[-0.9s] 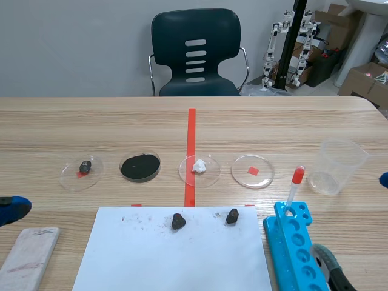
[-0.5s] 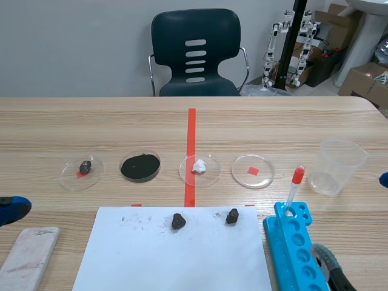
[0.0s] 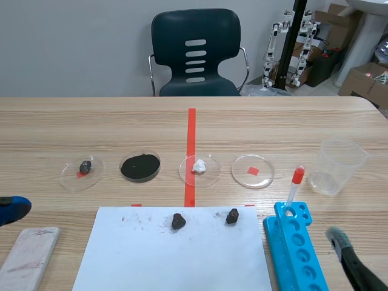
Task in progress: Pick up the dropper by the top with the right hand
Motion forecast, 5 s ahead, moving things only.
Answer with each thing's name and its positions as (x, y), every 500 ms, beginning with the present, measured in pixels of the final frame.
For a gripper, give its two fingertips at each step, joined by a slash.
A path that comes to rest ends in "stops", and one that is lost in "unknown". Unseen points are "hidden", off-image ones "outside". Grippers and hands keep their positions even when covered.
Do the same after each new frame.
right gripper: (331, 232)/(387, 176) (325, 211)/(382, 166) (302, 192)/(355, 153) (280, 186)/(329, 151) (279, 183)/(321, 153) (285, 180)/(316, 157) (291, 175)/(309, 161) (290, 177)/(311, 160) (290, 184)/(313, 168) (295, 186)/(309, 176) (295, 183)/(306, 173)

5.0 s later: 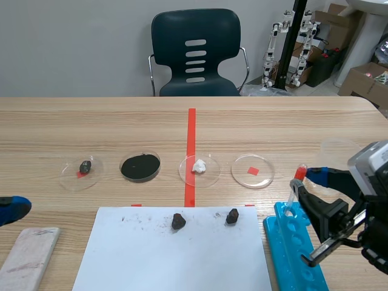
clear plastic dropper with red top: (293, 193) (293, 193) (295, 193) (297, 193) (300, 193) (306, 187) (319, 167) (328, 151) stops
right gripper: (295, 183)/(306, 173) (292, 178)/(308, 164) (295, 175)/(306, 166) (299, 173)/(306, 166) (303, 171)/(309, 166) (311, 163)/(317, 158) (326, 141)/(332, 135) (334, 124)/(341, 117) stops

